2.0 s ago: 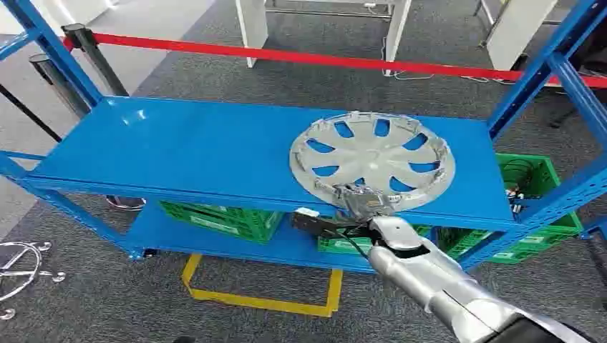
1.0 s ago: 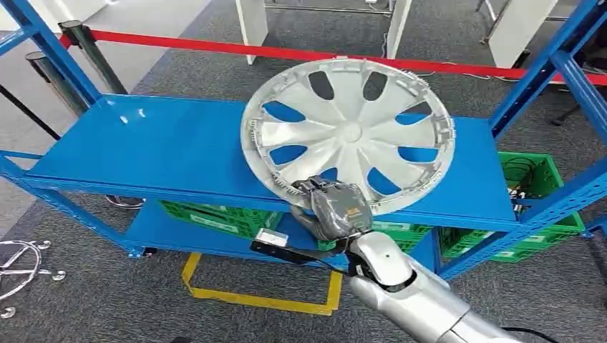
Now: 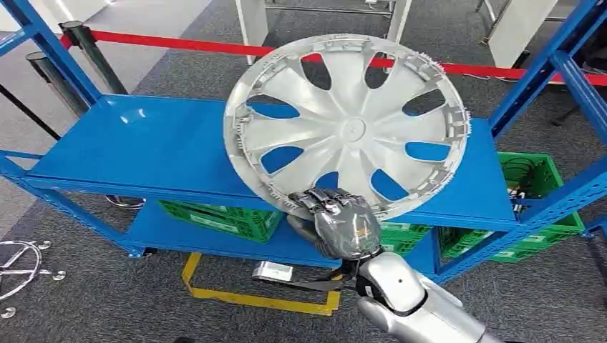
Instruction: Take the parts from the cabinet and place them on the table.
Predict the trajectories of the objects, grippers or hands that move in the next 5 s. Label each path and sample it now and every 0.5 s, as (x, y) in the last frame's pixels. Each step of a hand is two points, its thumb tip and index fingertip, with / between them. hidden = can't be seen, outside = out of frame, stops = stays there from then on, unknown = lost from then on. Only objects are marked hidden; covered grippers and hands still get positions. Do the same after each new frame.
silver plastic hubcap: (346, 129) (339, 125) (331, 121) (328, 118) (339, 114) (372, 113) (415, 114) (464, 118) (516, 131) (479, 126) (438, 121)
right robot hand: (288, 218)/(290, 196) (284, 221)/(283, 200) (279, 224)/(276, 204) (275, 224)/(273, 205) (279, 222)/(278, 203) (297, 224)/(299, 203) (322, 228)/(327, 208) (352, 235)/(360, 215) (388, 245)/(400, 227) (365, 241)/(374, 222) (339, 237)/(343, 216)

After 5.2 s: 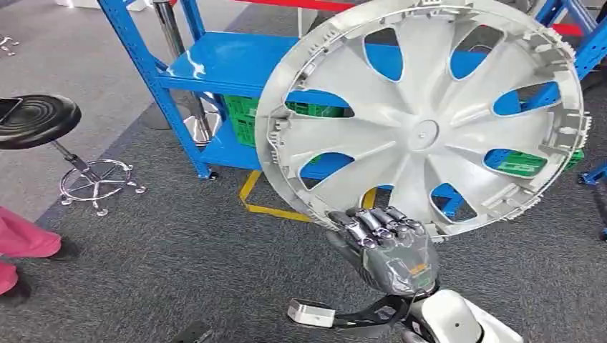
silver plastic hubcap: (421, 118) (398, 123) (392, 121) (386, 119) (382, 122) (383, 124) (386, 124) (387, 125) stops
right robot hand: (328, 235)/(330, 214) (320, 243)/(318, 223) (315, 240)/(313, 220) (311, 237)/(307, 217) stops
bystander's hand: outside (13, 137)/(6, 142) (32, 122)/(23, 126) (50, 107)/(40, 110) (54, 105)/(44, 108) (54, 104)/(45, 107) (55, 101)/(46, 105) (56, 101)/(47, 104) (54, 101)/(45, 104) (48, 101)/(39, 104) outside

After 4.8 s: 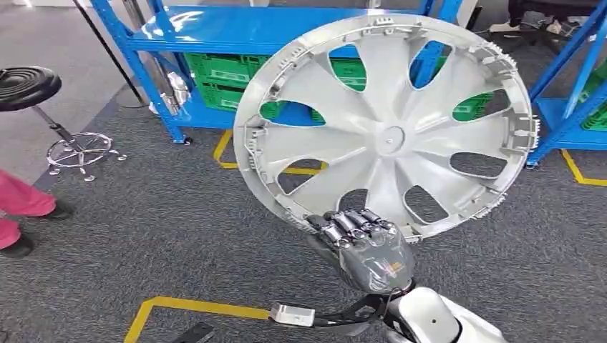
silver plastic hubcap: (385, 129) (382, 128) (385, 128) (385, 132) (393, 135) (399, 139) (403, 142) (401, 140) (406, 138) stops
right robot hand: (309, 238)/(307, 218) (307, 239)/(305, 220) (308, 237)/(306, 218) (308, 240)/(306, 221) (313, 242)/(312, 223) (318, 245)/(318, 225) (322, 246)/(321, 226) (321, 246)/(319, 226) (323, 245)/(322, 225) stops

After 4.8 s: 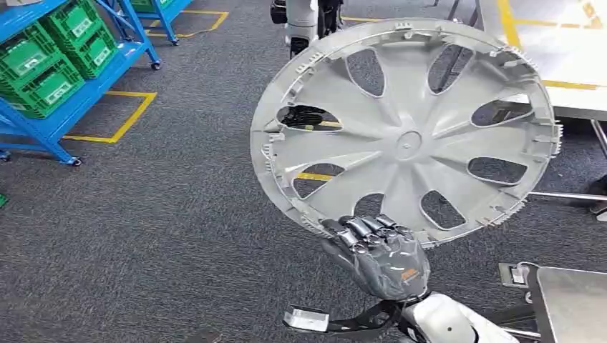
silver plastic hubcap: (405, 134) (401, 135) (395, 136) (389, 135) (387, 134) (388, 134) (382, 132) (379, 131) (376, 130) (376, 130) (382, 131)
right robot hand: (323, 242)/(322, 222) (321, 243)/(321, 223) (318, 245)/(317, 225) (315, 245)/(312, 225) (314, 243)/(311, 224) (315, 242)/(312, 223) (311, 243)/(307, 223) stops

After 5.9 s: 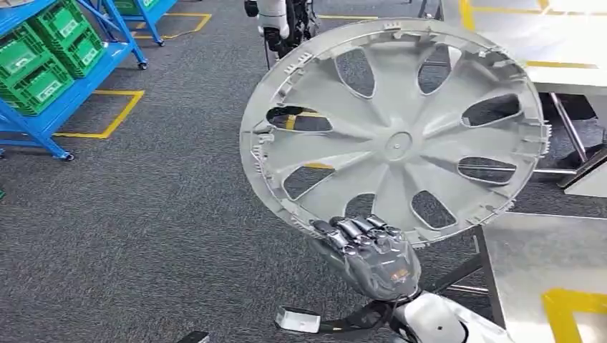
silver plastic hubcap: (394, 133) (397, 136) (406, 139) (413, 141) (413, 139) (413, 137) (418, 144) (418, 144) (417, 146) (410, 148) (410, 149)
right robot hand: (314, 242)/(312, 223) (319, 245)/(316, 226) (324, 246)/(324, 227) (329, 247)/(330, 227) (329, 246)/(330, 226) (328, 244)/(330, 225) (328, 245)/(332, 226) (327, 245)/(331, 226) (326, 247)/(331, 228) (323, 249)/(326, 230) (323, 250)/(327, 231)

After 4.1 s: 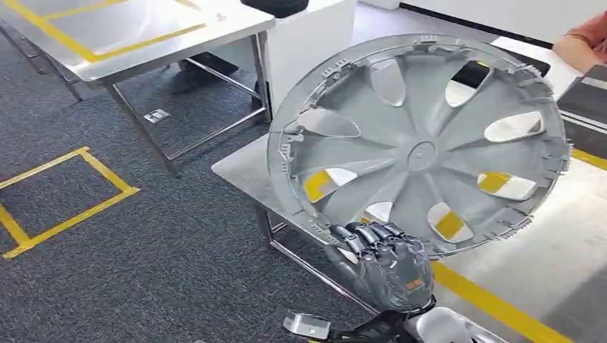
silver plastic hubcap: (417, 147) (409, 148) (411, 150) (404, 147) (406, 148) (408, 150) (419, 150) (436, 148) (453, 147) (456, 155) (456, 165)
right robot hand: (326, 247)/(331, 228) (322, 249)/(325, 230) (323, 250)/(327, 231) (320, 248)/(323, 229) (322, 247)/(325, 228) (324, 247)/(327, 227) (334, 241)/(336, 221) (348, 233)/(351, 213) (361, 225)/(365, 204) (368, 225)/(372, 204) (372, 226)/(377, 205)

